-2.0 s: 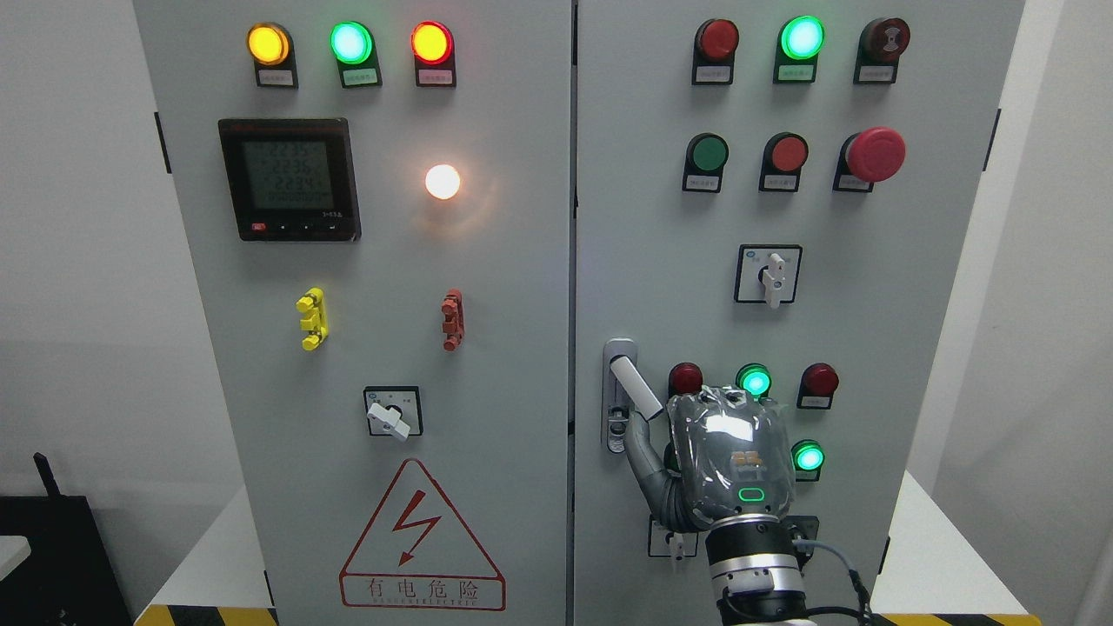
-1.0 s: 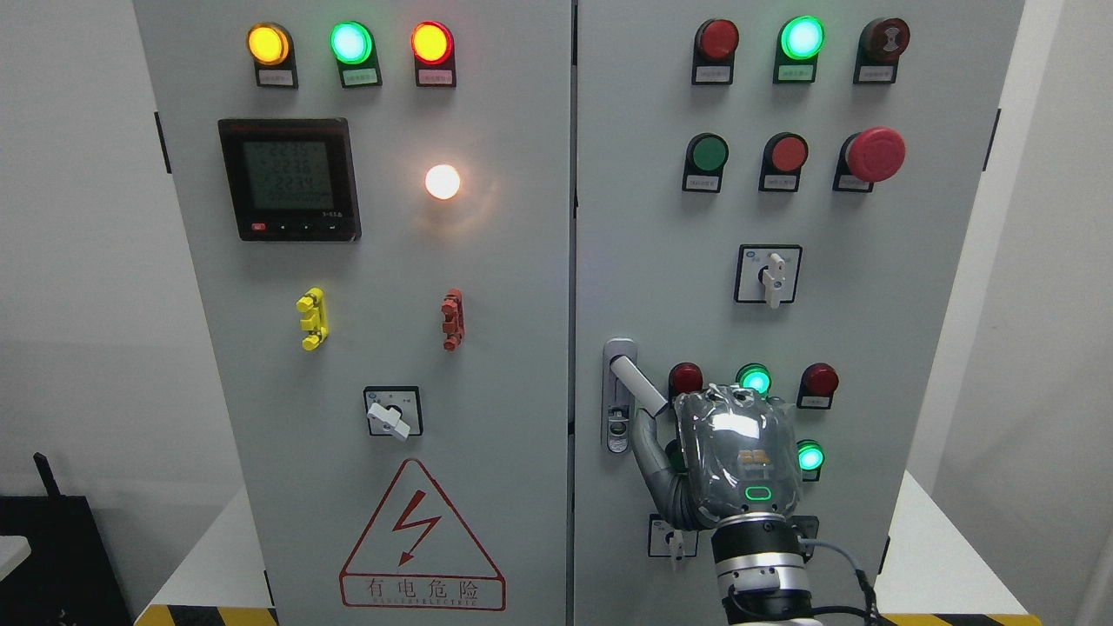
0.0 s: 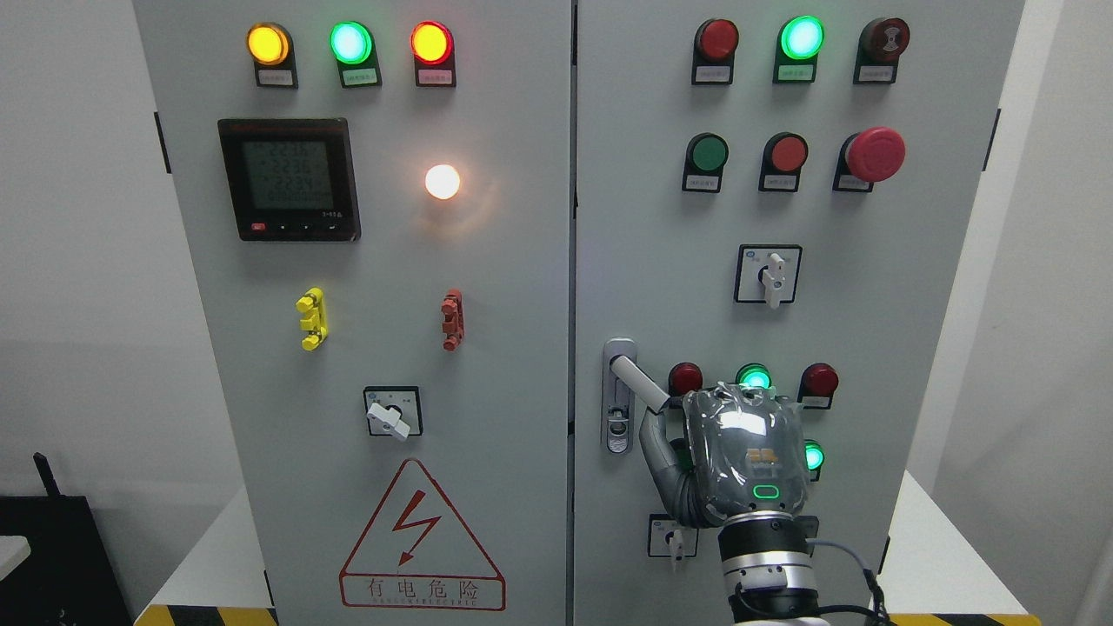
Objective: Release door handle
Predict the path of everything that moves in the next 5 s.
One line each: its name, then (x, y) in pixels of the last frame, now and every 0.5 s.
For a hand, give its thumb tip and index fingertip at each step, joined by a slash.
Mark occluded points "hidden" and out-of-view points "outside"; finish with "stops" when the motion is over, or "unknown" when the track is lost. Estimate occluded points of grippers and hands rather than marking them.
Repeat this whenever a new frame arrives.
grey five-fingered robot hand: (652, 409)/(689, 400) (654, 409)/(690, 400) (654, 407)/(692, 400) (656, 406)/(693, 398) (657, 403)/(695, 397) (659, 400)/(696, 395) (659, 398)/(697, 393) (661, 393)/(699, 388) (661, 392)/(699, 387) (663, 399)/(700, 395) (672, 416)/(707, 420)

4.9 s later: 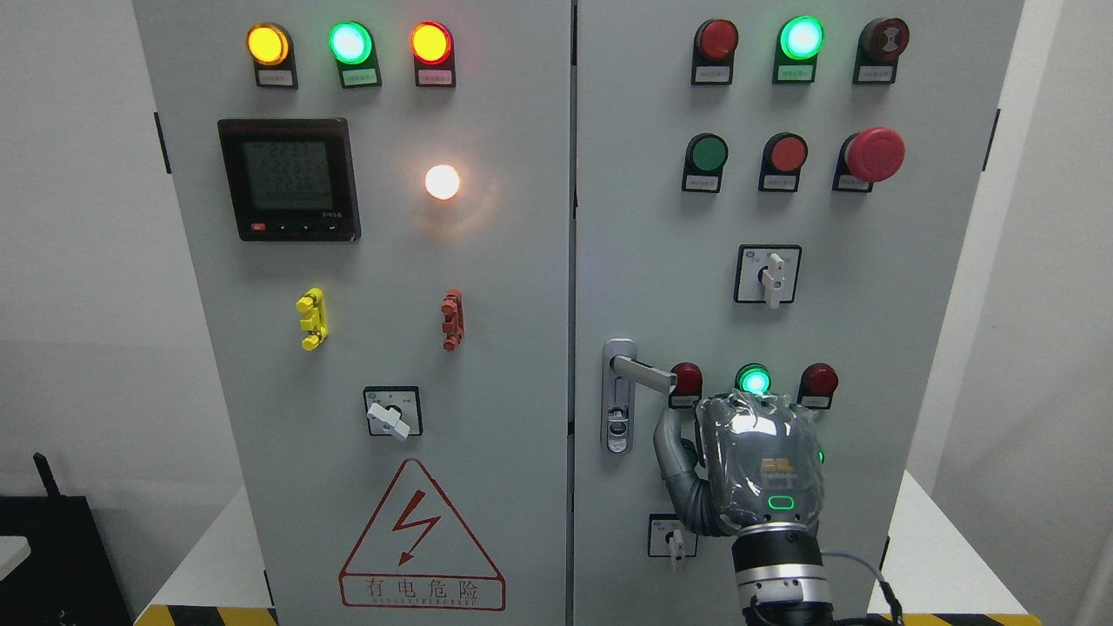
grey five-fingered robot hand: (670, 409)/(704, 412) (680, 449)/(718, 452) (715, 499)/(753, 497) (742, 520)/(777, 522) (770, 513)/(808, 507) (798, 506)/(839, 493) (834, 480)/(875, 485) (840, 472)/(861, 467) (823, 458)/(840, 452) (800, 442)/(820, 439) (784, 425)/(805, 423)

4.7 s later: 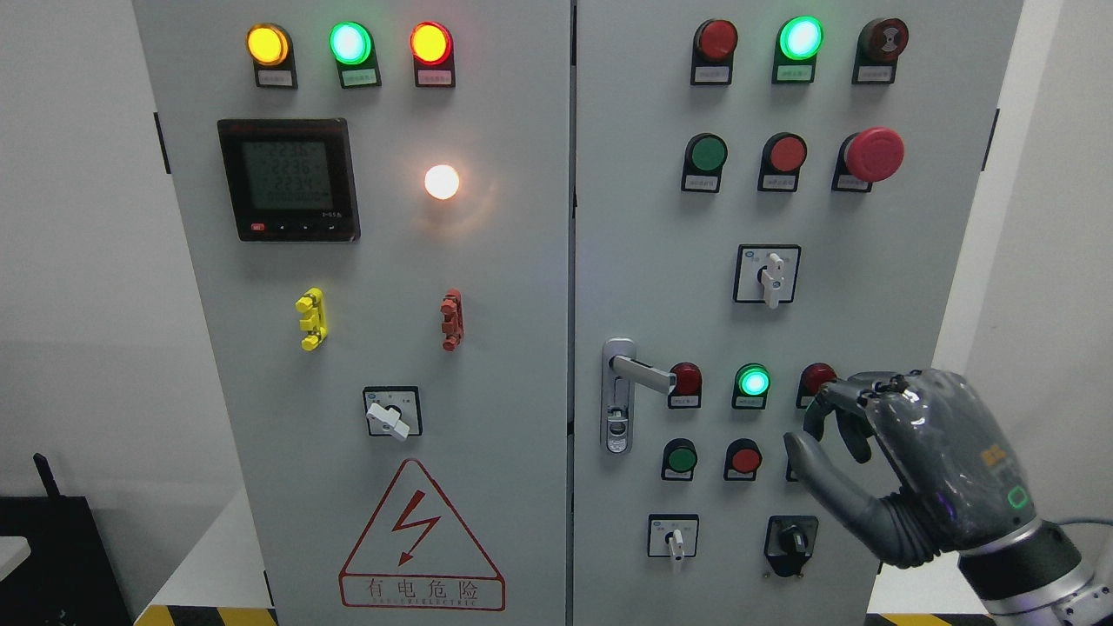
grey five-fingered robot hand: (791, 435)/(812, 433) (779, 419)/(800, 416) (766, 403)/(789, 398) (763, 404)/(786, 405) (779, 397)/(802, 399) (770, 391)/(791, 390) (757, 395)/(768, 380) (745, 390)/(754, 371) (725, 370)/(742, 364) (693, 367)/(713, 362) (670, 377)/(689, 369)

